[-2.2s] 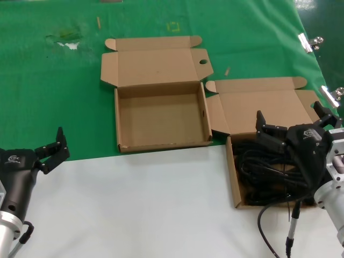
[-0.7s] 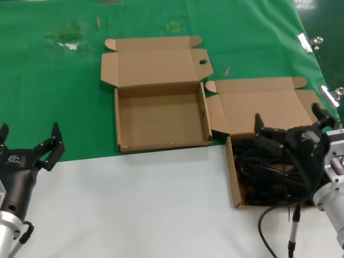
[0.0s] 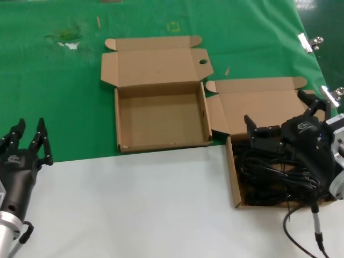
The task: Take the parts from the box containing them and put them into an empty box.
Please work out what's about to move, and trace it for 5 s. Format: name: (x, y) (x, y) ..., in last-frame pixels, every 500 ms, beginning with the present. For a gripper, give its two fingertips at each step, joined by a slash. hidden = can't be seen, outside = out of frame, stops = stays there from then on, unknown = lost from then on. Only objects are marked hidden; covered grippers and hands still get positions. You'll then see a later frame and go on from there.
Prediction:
coiled black power cable: (279, 173) (279, 173) (279, 173) (279, 173) (279, 173) (279, 169) (278, 164) (277, 158) (237, 138) (191, 118) (181, 116)
robot's left gripper: (21, 120)/(41, 120) (28, 120)/(35, 120) stops
robot's right gripper: (248, 117)/(299, 92) (249, 150)/(284, 103) (289, 202)/(296, 146) (298, 212)/(300, 159) (297, 211)/(298, 166) (294, 197)/(295, 173) (292, 187)/(293, 178) (288, 165)/(288, 160) (257, 131)/(258, 126) (203, 122)/(204, 116) (174, 117)/(174, 112)

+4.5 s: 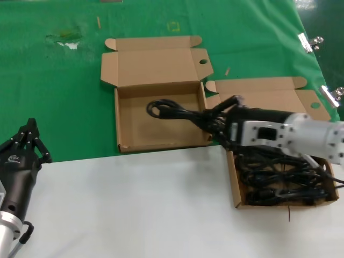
coiled black power cable: (188, 117) (181, 116) (174, 115) (169, 116) stops
robot's left gripper: (30, 119)/(33, 119) (30, 119)/(33, 119) (30, 119)/(33, 119) (30, 119)/(33, 119) (30, 119)/(33, 119) (29, 119)/(34, 119) (25, 120)/(37, 120) (14, 122)/(47, 122) (2, 126)/(56, 126) outside/(59, 128) outside/(60, 128)
robot's right gripper: (200, 121)/(201, 116) (174, 117)/(174, 112) (177, 114)/(177, 110) (178, 118)/(178, 111) (178, 115)/(182, 95) (186, 114)/(200, 74) (185, 117)/(208, 70) (189, 113)/(225, 70) (203, 109)/(247, 74) (224, 108)/(275, 84) (251, 111)/(305, 99)

